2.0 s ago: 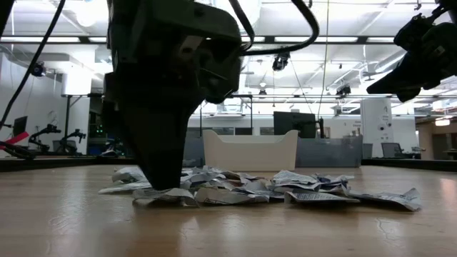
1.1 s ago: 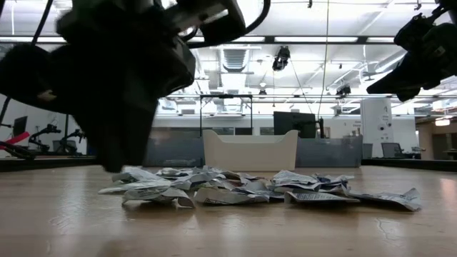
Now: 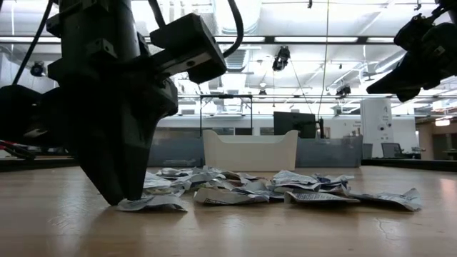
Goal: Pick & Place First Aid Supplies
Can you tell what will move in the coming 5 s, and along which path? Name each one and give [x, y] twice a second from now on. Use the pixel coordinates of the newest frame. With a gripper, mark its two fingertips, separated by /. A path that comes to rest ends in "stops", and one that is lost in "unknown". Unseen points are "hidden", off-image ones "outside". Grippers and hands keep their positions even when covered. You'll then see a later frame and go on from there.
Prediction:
small white packet: [151, 203] [117, 199] [112, 199] [175, 200] [214, 199] [214, 199] [214, 199] [220, 201] [195, 207] [174, 207] [178, 193]
crumpled blue and white packet: [231, 196] [231, 196] [232, 196] [240, 198] [246, 198] [246, 198] [246, 198] [255, 194] [237, 194] [214, 194] [212, 186]
large blue-label packet: [321, 197] [321, 197] [321, 197] [321, 197] [323, 197] [323, 197] [323, 197] [295, 172] [275, 173] [263, 181] [255, 179]
large white printed packet: [386, 199] [386, 199] [386, 199] [386, 199] [386, 199] [386, 199] [386, 199] [391, 199] [397, 200] stops
large white printed packet: [313, 187] [313, 187] [313, 187] [313, 187] [313, 187] [313, 187] [313, 187] [333, 184] [362, 198] [377, 209] [377, 209]
robot's left gripper: [104, 231]/[124, 225] [68, 241]/[69, 240] [105, 229]/[105, 229] [182, 175]/[182, 175] [220, 106]/[220, 106] [219, 142]/[237, 122] [240, 144]/[276, 114] [230, 179]/[273, 151] [167, 246]/[208, 230] [183, 241]/[186, 240] [192, 204]/[192, 204]

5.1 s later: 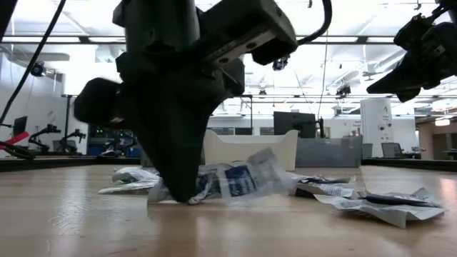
small white packet: [179, 190] [189, 186] [188, 186] [196, 190] [196, 192] hidden hidden [259, 92] [243, 136] hidden hidden
crumpled blue and white packet: [213, 184] [224, 193] [224, 193] [227, 195] [233, 194] [227, 193] [223, 193] stops
large blue-label packet: [254, 178] [263, 193] [263, 193] [273, 191] [271, 189] [270, 195] [269, 199] stops
robot's left gripper: [192, 191]/[192, 191] [218, 165]/[218, 165] [226, 156]/[231, 153] [219, 190]/[254, 179] [221, 206]/[226, 205] [211, 142]/[211, 142] outside [262, 91]/[262, 91] [249, 141]/[249, 141] [247, 143]/[250, 142] [253, 82]/[261, 72]

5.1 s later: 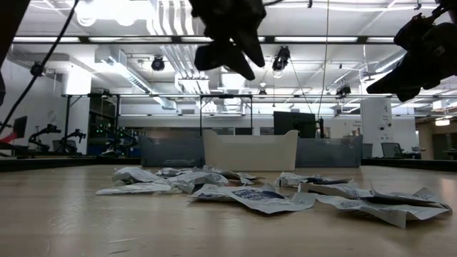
small white packet: [139, 174] [139, 174] [139, 174] [139, 174] [136, 174] [133, 174] [130, 175] [129, 175] [131, 174] [135, 167] [138, 161]
robot's left gripper: [255, 75]/[263, 64] [156, 130]/[170, 128] [136, 172]/[154, 172] [134, 162]/[151, 161] [126, 189]/[143, 187] [131, 192]/[134, 192] [132, 171]/[139, 170] [128, 175]/[138, 175] [119, 195]/[126, 195] [130, 211]/[130, 211] [142, 164]/[142, 164]

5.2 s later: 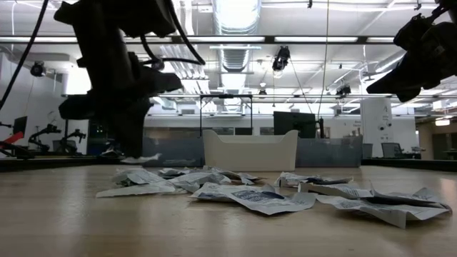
small white packet: [140, 158] [217, 94] [236, 90] hidden hidden hidden hidden hidden hidden hidden hidden
robot's left gripper: [143, 154]/[143, 154] [233, 77]/[233, 77] [232, 76]/[232, 76] [244, 133]/[244, 133] [249, 146]/[249, 145] [251, 123]/[259, 120] [225, 108]/[236, 102] [189, 112]/[202, 109] [168, 155]/[181, 155] [173, 164]/[186, 164] [167, 179]/[177, 179]

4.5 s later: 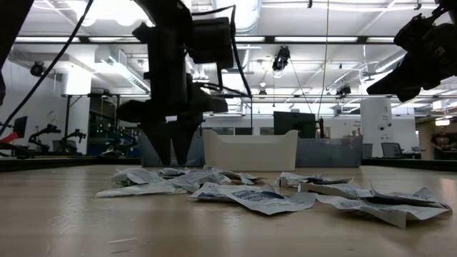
small white and blue packet: [174, 173] [172, 174] [172, 174] [173, 160] [155, 171] [158, 172] [162, 173] [165, 173] [166, 172] [184, 150] [232, 96]
robot's left gripper: [173, 164]/[186, 164] [167, 179]/[177, 179] [172, 176]/[173, 176] [177, 152]/[177, 152] [151, 171]/[151, 171] [158, 169]/[161, 169] [168, 168]/[174, 167] [175, 169]/[179, 168] [182, 167]/[182, 167] [182, 160]/[182, 160] [240, 87]/[240, 87]

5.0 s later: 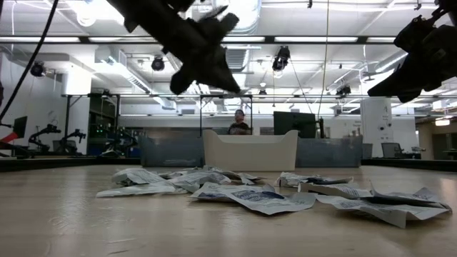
small white and blue packet: [232, 96] [238, 118] [241, 131] hidden hidden hidden hidden hidden hidden hidden hidden
robot's left gripper: [240, 87]/[240, 87] [240, 97]/[240, 97] [245, 134]/[245, 134] [242, 137]/[249, 136] [200, 112]/[210, 110] [156, 137]/[164, 138] [143, 159]/[149, 162] [141, 176]/[148, 179] [139, 191]/[141, 192] [132, 165]/[132, 165] [136, 164]/[137, 164]

